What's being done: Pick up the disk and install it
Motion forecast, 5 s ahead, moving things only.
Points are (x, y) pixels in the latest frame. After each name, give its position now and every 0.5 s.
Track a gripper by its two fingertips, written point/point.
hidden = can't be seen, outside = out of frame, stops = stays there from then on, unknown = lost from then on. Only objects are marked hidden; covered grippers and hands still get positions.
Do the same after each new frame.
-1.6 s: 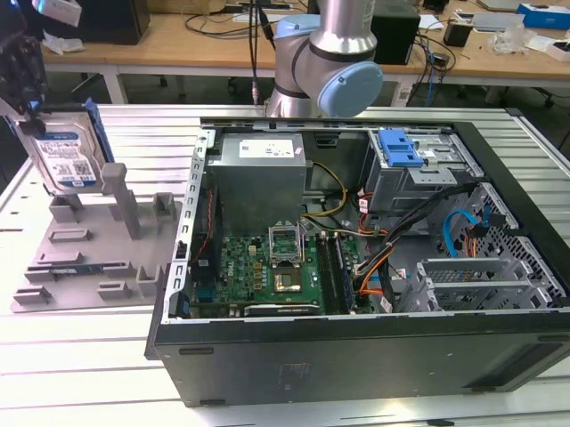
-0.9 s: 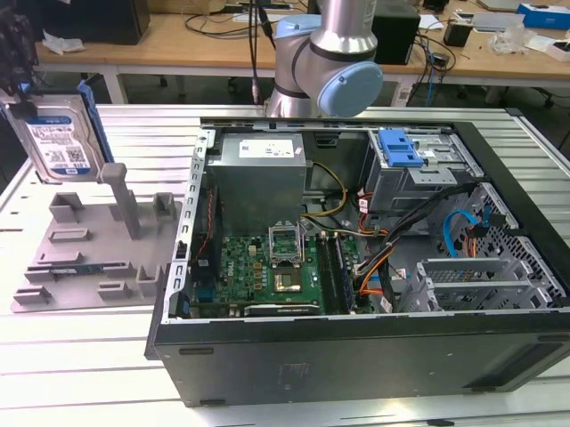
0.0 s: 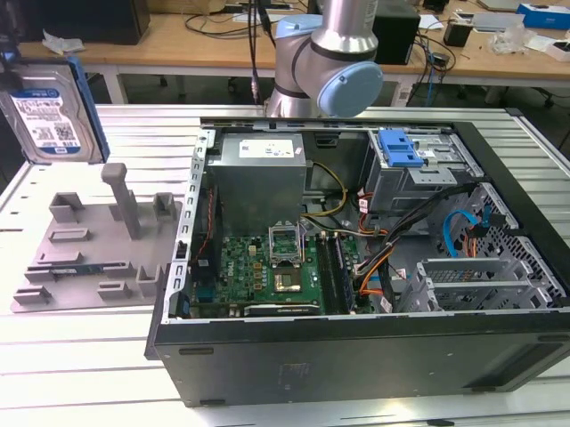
hard disk in blue caddy: (47, 111) (40, 93) (33, 77) (31, 72) (30, 70) (31, 69) (43, 67) (54, 68) (63, 71) (72, 75) (87, 78)
gripper: (17, 79)/(8, 89) (7, 61)/outside outside outside outside outside (10, 28)/outside (22, 29)/(12, 38) (31, 31)/(21, 41) (40, 34)/(30, 44) (52, 37)/(43, 47)

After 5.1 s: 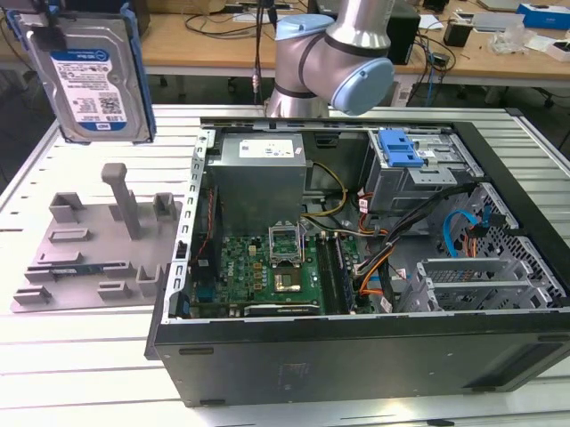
hard disk in blue caddy: (90, 79) (116, 82) (143, 85) (173, 87) (203, 90) (230, 96) (248, 102) (263, 108) (277, 114) (290, 120) (304, 128)
gripper: (60, 38)/(51, 48) (86, 40)/(78, 51) (125, 44)/(120, 54) (148, 46)/(145, 56) (180, 49)/(178, 59) (207, 54)/(206, 66) (225, 60)/(225, 72) (244, 67)/(245, 80) (257, 72)/(259, 85) (271, 79)/(274, 93) (285, 86)/(289, 101)

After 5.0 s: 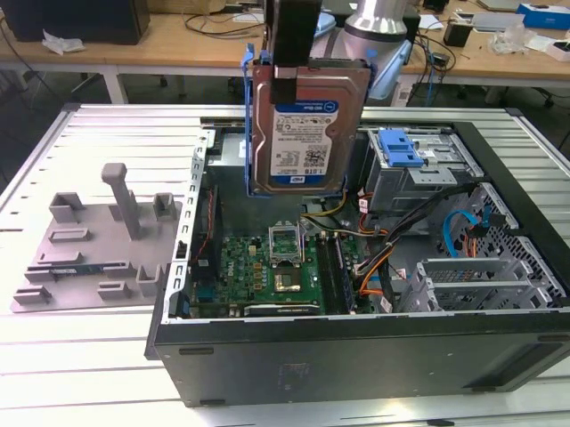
hard disk in blue caddy: (304, 128) (329, 138) (352, 146) (369, 151) (383, 156) (391, 159) (393, 159) (392, 158) (392, 158) (394, 160) (398, 164)
gripper: (285, 86)/(289, 101) (304, 93)/(309, 109) (333, 101)/(340, 117) (349, 105)/(357, 122) (370, 112)/(380, 130) (371, 113)/(381, 131) (371, 113)/(381, 131) (371, 113)/(381, 131) (371, 111)/(381, 129) (372, 113)/(380, 132) (374, 117)/(382, 136)

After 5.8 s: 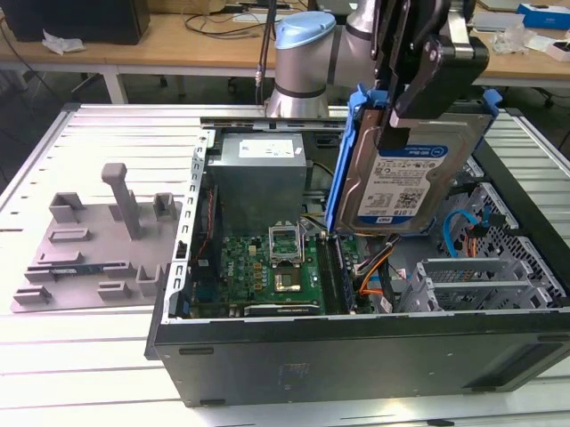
hard disk in blue caddy: (404, 170) (417, 173) (430, 177) (445, 182) (460, 188) (476, 193) (499, 195) (519, 197) (524, 197) (529, 198) (533, 198)
gripper: (385, 123)/(393, 142) (397, 126)/(407, 146) (412, 130)/(423, 150) (432, 135)/(444, 157) (443, 139)/(456, 161) (460, 144)/(474, 166) (480, 147)/(496, 170) (505, 149)/(522, 171) (515, 150)/(532, 172) stops

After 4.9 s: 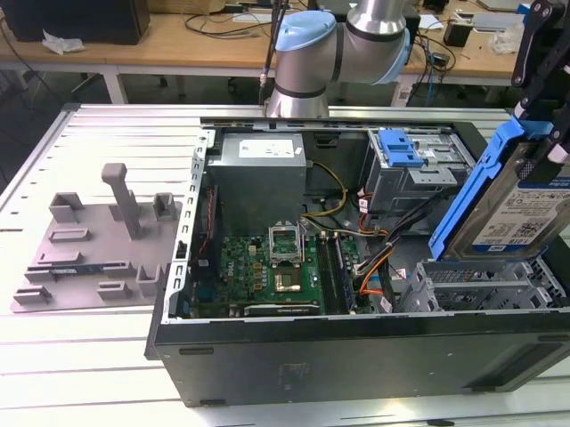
hard disk in blue caddy: (533, 198) (533, 198) (533, 198) (536, 199) (538, 199) (538, 200) (537, 202) (535, 205) (534, 207) (532, 208) (531, 211)
gripper: (517, 150)/(534, 172) (518, 150)/(535, 172) (518, 150)/(536, 172) (522, 150)/(539, 173) (521, 151)/(539, 174) (521, 152)/(538, 174) (519, 154)/(537, 176) (517, 157)/(534, 180) (515, 160)/(532, 182) (514, 162)/(531, 185) (512, 165)/(528, 188)

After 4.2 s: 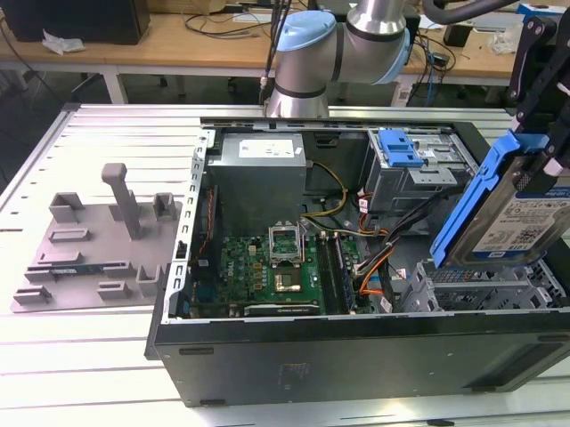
hard disk in blue caddy: (533, 207) (532, 209) (530, 211) (529, 213) (527, 216) (526, 218) (525, 220) (524, 222) (523, 223) (522, 225) (520, 228)
gripper: (515, 161)/(532, 183) (513, 163)/(530, 186) (511, 166)/(528, 188) (510, 168)/(526, 191) (509, 171)/(525, 193) (508, 173)/(524, 195) (507, 174)/(524, 196) (507, 176)/(524, 199) (506, 179)/(522, 202) (505, 181)/(521, 204) (502, 185)/(518, 207)

